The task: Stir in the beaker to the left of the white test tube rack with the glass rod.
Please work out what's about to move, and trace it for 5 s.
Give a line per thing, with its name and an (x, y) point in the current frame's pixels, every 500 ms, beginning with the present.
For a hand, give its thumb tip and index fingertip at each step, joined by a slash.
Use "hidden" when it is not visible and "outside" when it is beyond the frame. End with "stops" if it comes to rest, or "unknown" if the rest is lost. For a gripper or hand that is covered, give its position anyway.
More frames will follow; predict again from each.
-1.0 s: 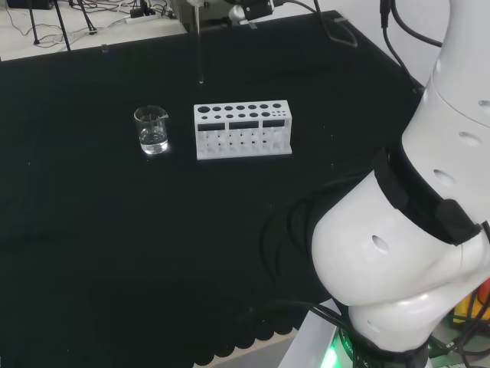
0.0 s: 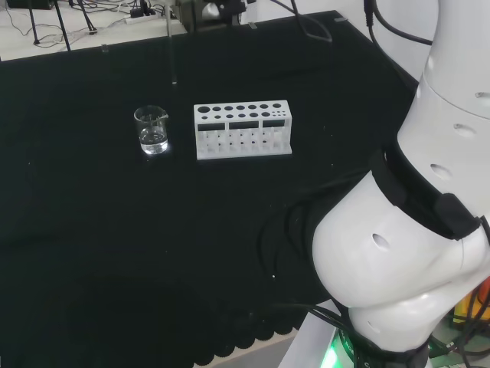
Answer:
glass stirring rod: (170, 37) (152, 51) (146, 66) (144, 75) (145, 79) (144, 86) (141, 95) (144, 98) (152, 99) (149, 102) (148, 101)
five-fingered robot hand: (171, 1)/(164, 0) (149, 13)/(140, 10) (143, 22)/(134, 20) (141, 28)/(133, 27) (143, 33)/(134, 33) (141, 43)/(132, 43) (138, 55)/(129, 54) (141, 59)/(131, 58) (149, 61)/(140, 61) (146, 64)/(137, 63) (145, 63)/(135, 63)

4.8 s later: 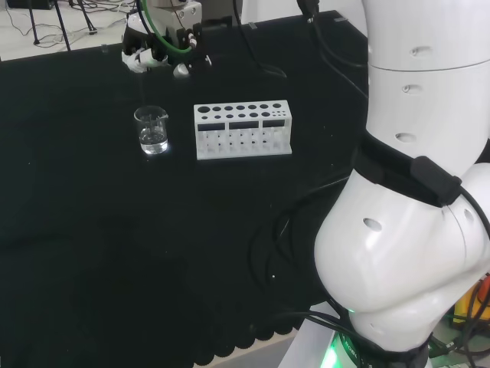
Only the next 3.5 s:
glass stirring rod: (144, 102) (153, 99) (145, 102) (142, 102) (147, 99) (146, 100) (146, 98) (154, 97)
five-fingered robot hand: (141, 65)/(132, 64) (150, 61)/(141, 60) (141, 64)/(132, 64) (138, 65)/(129, 64) (143, 61)/(134, 60) (142, 62)/(133, 61) (142, 60)/(133, 59) (151, 57)/(142, 57)

